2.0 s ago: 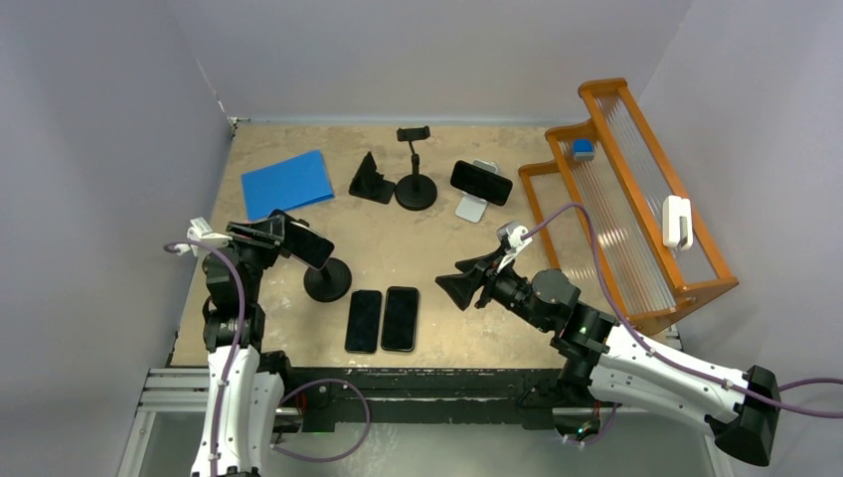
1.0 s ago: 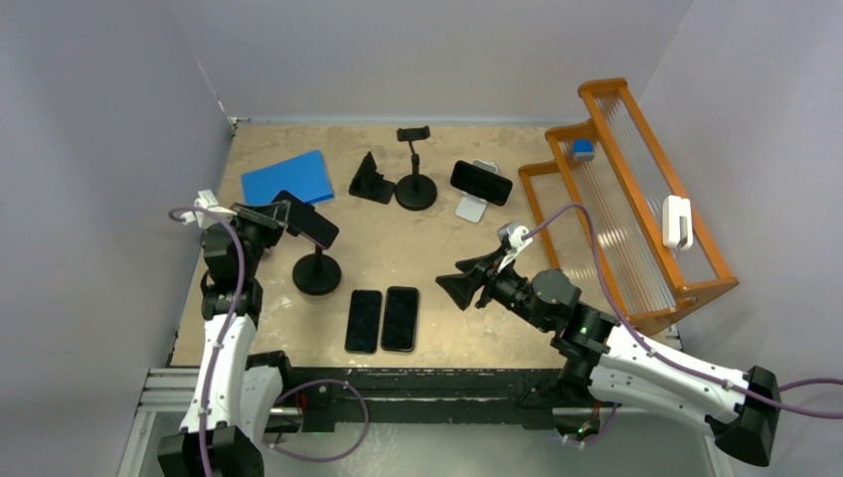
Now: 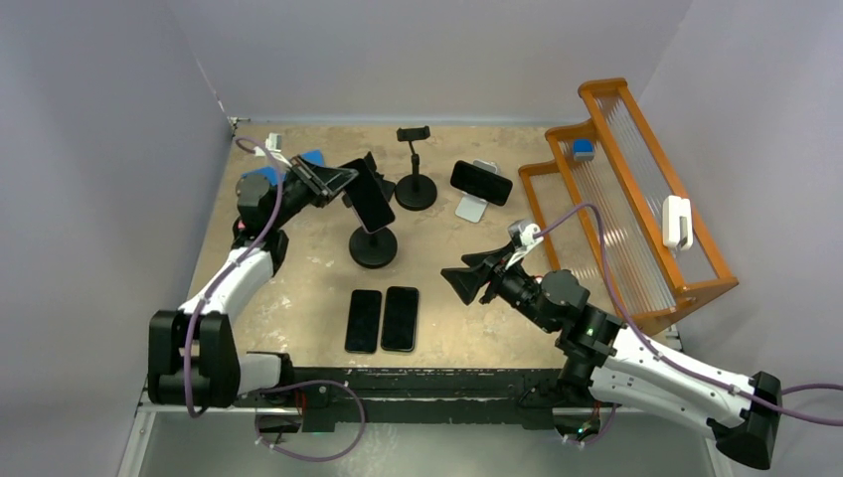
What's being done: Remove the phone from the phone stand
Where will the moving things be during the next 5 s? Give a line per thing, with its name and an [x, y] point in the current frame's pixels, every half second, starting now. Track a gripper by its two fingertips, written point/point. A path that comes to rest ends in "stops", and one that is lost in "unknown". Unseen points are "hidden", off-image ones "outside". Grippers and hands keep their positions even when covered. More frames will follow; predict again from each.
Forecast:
black phone with purple edge: [367, 196] [409, 200] [428, 217] stops
black round-base phone stand: [371, 236] [411, 240] [429, 254] stops
robot's left gripper: [355, 172]/[356, 171] [406, 175]/[406, 174] [428, 192]/[428, 191] [430, 197]/[431, 195] [421, 198]/[428, 192] [397, 188]/[409, 188] [379, 189]/[397, 193] [375, 189]/[394, 192] [375, 190]/[394, 193] [376, 190]/[394, 194] [381, 196]/[398, 199]
robot's right gripper: [442, 269]/[461, 256] [450, 265]/[469, 253] [452, 264]/[471, 253] [453, 265]/[472, 254] [451, 261]/[473, 249] [423, 245]/[457, 238] [412, 241]/[451, 234] [416, 239]/[454, 231] [412, 237]/[449, 229] [412, 236]/[447, 227] [410, 231]/[445, 223]

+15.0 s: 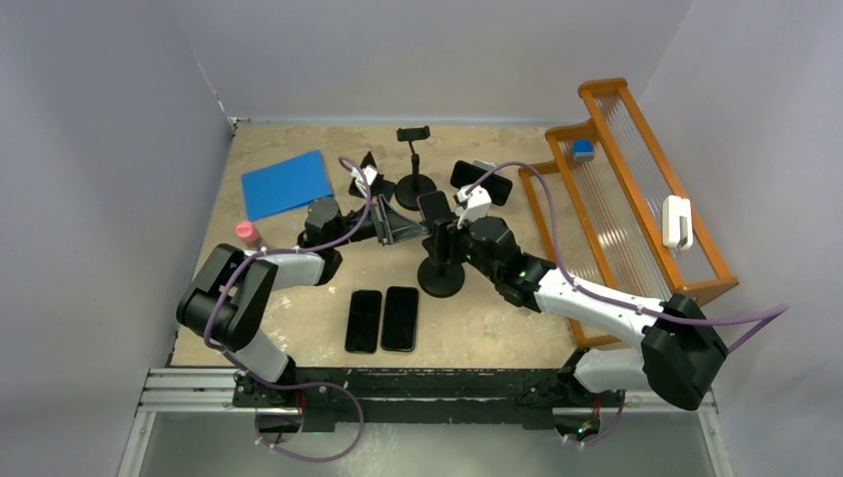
robot's left gripper: [425, 230]/[427, 230] [426, 231]/[427, 232] [422, 241]/[423, 241] [415, 230]/[420, 229] [411, 222]/[420, 220] stops
robot's right gripper: [426, 240]/[452, 231] [425, 243]/[450, 235] [424, 245]/[448, 239] [441, 235]/[469, 228] [439, 232]/[468, 223] [438, 230]/[467, 222] [436, 233]/[467, 225] stops

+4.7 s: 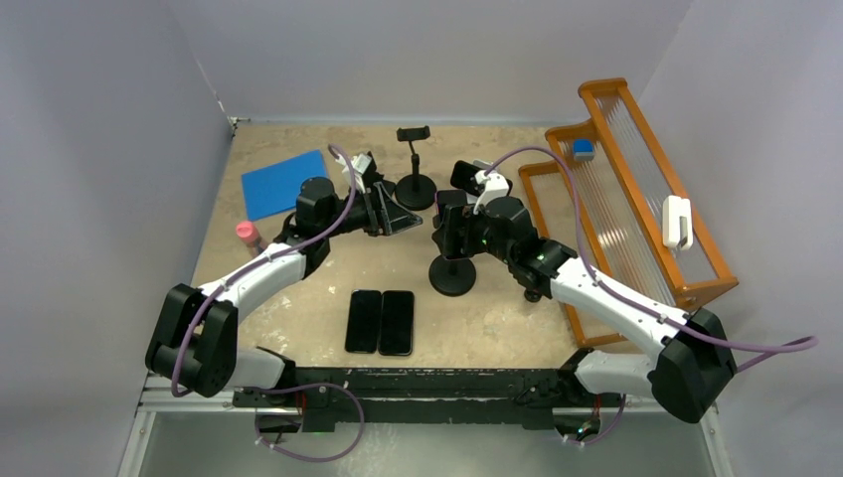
robot's left gripper: [408, 219]/[420, 219] [413, 217]/[424, 217] [422, 213]/[432, 211] [440, 214]/[447, 213] [444, 213]/[447, 213] [445, 222]/[448, 221] stops

